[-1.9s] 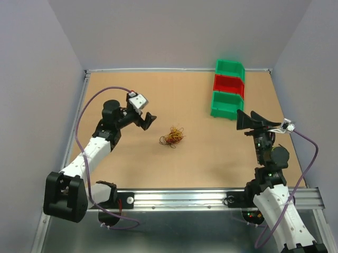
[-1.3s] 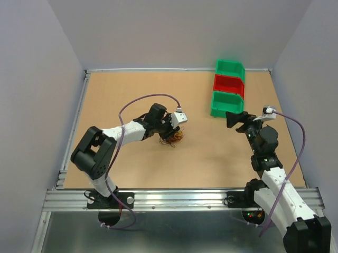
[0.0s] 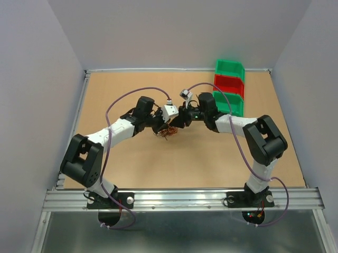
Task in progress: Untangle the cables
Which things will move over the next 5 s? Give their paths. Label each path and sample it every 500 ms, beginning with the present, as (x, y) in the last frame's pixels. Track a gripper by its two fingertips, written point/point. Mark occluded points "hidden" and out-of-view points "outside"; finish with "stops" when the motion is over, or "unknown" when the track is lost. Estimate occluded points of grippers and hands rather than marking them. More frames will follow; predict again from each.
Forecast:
orange and yellow cable tangle: (168, 130) (168, 125) (169, 126) (171, 126) (174, 123) (175, 122) (175, 122) (178, 118) (207, 109) (220, 107) (261, 122)
long dark brown cable: (164, 131) (165, 126) (166, 127) (168, 127) (170, 124) (171, 123) (171, 123) (166, 115) (160, 103) (152, 99) (109, 112)
short dark brown cable: (166, 131) (166, 126) (167, 127) (169, 127) (172, 124) (172, 123) (172, 123) (173, 118) (197, 106) (208, 104) (257, 123)
robot's left gripper: (168, 126)/(168, 126) (163, 115)/(165, 119) (156, 110)/(162, 120) (160, 117)/(164, 126) (155, 108)/(160, 116) (159, 118)/(163, 124) (165, 121)/(165, 122) (149, 108)/(149, 108) (123, 97)/(123, 97) (99, 91)/(99, 91) (79, 98)/(79, 98)
robot's right gripper: (169, 125)/(171, 122) (170, 118)/(170, 118) (174, 121)/(174, 121) (174, 121)/(174, 121) (178, 118)/(178, 118) (179, 118)/(179, 118) (178, 118)/(178, 118) (186, 115)/(186, 115) (222, 107)/(222, 107) (241, 109)/(241, 109) (268, 121)/(268, 121)

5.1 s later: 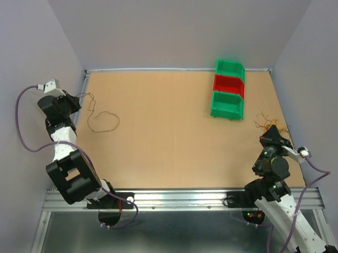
orange and yellow cable tangle: (271, 126) (216, 120) (191, 147) (194, 149) stops
long dark brown cable: (99, 115) (99, 94) (134, 103) (165, 107) (167, 115) (167, 119) (167, 118) (171, 122) (172, 132) stops
short dark brown cable: (269, 128) (212, 123) (181, 148) (183, 151) stops
robot's left gripper: (77, 98)/(77, 98) (90, 89)/(90, 89) (116, 76)/(116, 76) (153, 78)/(153, 78) (161, 90)/(161, 90) (166, 97)/(166, 97) (162, 95)/(162, 95) (152, 92)/(163, 100) (139, 88)/(151, 95) stops
robot's right gripper: (273, 124)/(273, 124) (224, 113)/(224, 113) (189, 129)/(198, 118) (178, 112)/(185, 99) (168, 108)/(174, 94) (163, 103)/(169, 92) (166, 98)/(167, 97) (170, 103)/(170, 103) (173, 122)/(173, 122) (170, 126)/(174, 120) (169, 127)/(174, 121)

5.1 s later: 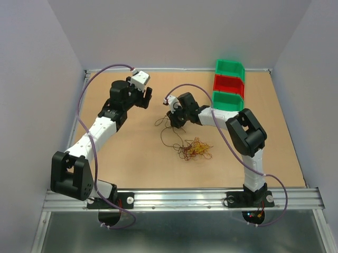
long dark brown cable: (171, 132) (171, 131) (171, 130) (172, 134) (171, 134) (170, 133) (171, 131) (170, 131) (169, 132) (168, 131) (174, 122)
robot's right gripper: (171, 126)/(173, 123) (170, 123)/(170, 123) (168, 117)/(168, 117) (173, 129)/(174, 127) (170, 131)/(175, 123) (170, 124)/(170, 124) (170, 131)/(175, 123) (169, 131)/(177, 119) (165, 130)/(171, 118) (166, 127)/(166, 127) (173, 116)/(173, 116)

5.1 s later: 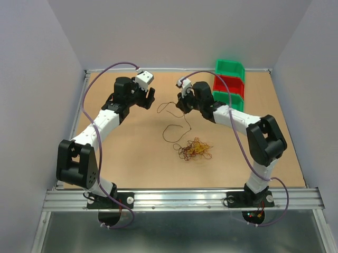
long dark brown cable: (175, 120) (190, 92) (205, 64) (219, 55) (232, 72) (227, 90) (226, 102) (225, 106) (223, 106) (213, 111) (187, 120)
joined green, red and green bins: (229, 89) (229, 89) (229, 89) (229, 89) (229, 89) (229, 89) (229, 89) (228, 89) (227, 90) (219, 95) (198, 104)
robot's right gripper: (175, 106)/(175, 106) (193, 80)/(193, 80) (214, 42)/(214, 42) (234, 30)/(234, 30) (248, 50)/(248, 50) (235, 72)/(235, 72) (234, 95)/(234, 95) (234, 102)/(234, 102) (224, 105)/(224, 105) (201, 110)/(201, 110) (177, 114)/(178, 113)

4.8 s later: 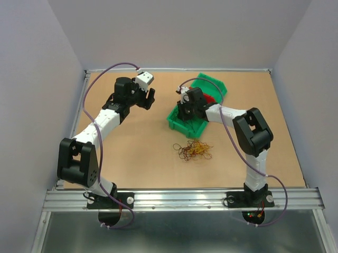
orange and yellow cable tangle: (194, 149) (194, 150) (194, 150) (194, 150) (194, 150) (194, 150) (194, 150) (194, 150) (194, 150) (190, 141) (191, 136)
long dark brown cable: (187, 121) (186, 120) (185, 118) (182, 111) (172, 107) (153, 118) stops
short dark brown cable: (183, 151) (182, 152) (182, 152) (182, 152) (182, 152) (182, 152) (182, 152) (182, 152) (182, 151) (181, 135) (184, 122)
joined green, red and green bins: (198, 105) (198, 104) (199, 104) (202, 103) (193, 100) (170, 106) stops
robot's left gripper: (145, 93)/(155, 100) (146, 94)/(156, 101) (154, 99)/(163, 107) (153, 99)/(162, 107) (140, 89)/(151, 96) (142, 89)/(152, 95) (176, 110)/(182, 121) (192, 140)/(193, 151) (190, 147)/(190, 147) (187, 128)/(187, 128) (193, 112)/(193, 112)
robot's right gripper: (179, 117)/(179, 116) (176, 116)/(185, 112) (185, 109)/(196, 105) (192, 111)/(198, 108) (181, 108)/(184, 106) (160, 119)/(170, 111) (206, 95)/(221, 94) (221, 96)/(236, 100) (220, 97)/(235, 100) (197, 119)/(206, 108) (182, 140)/(184, 125)

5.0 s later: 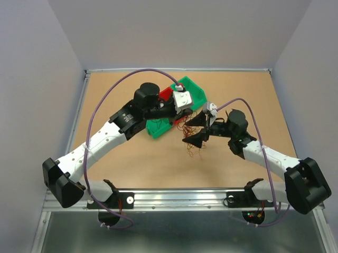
orange and yellow cable tangle: (191, 136) (192, 117) (203, 112) (216, 109) (203, 120) (188, 127) (188, 128) (183, 136) (185, 133) (215, 123) (205, 128)
short dark brown cable: (184, 122) (184, 92) (184, 89) (184, 93) (181, 105) (178, 111) (180, 110) (182, 79) (166, 65) (110, 49) (153, 73)
robot's left gripper: (193, 112)/(193, 112) (186, 78)/(186, 78) (158, 79)/(158, 79) (160, 86)/(160, 86) (178, 92)/(178, 92) (182, 98)/(182, 98) (184, 98)/(184, 98) (187, 46)/(187, 46) (145, 20)/(145, 20) (91, 24)/(91, 24) (144, 59)/(144, 59)
robot's right gripper: (182, 140)/(184, 125) (186, 112)/(186, 112) (211, 95)/(211, 95) (215, 100)/(215, 100) (214, 110)/(223, 109) (194, 118)/(205, 108) (172, 123)/(178, 109) (171, 119)/(172, 115) (187, 110)/(187, 110) (222, 102)/(222, 102) (216, 107)/(220, 107)

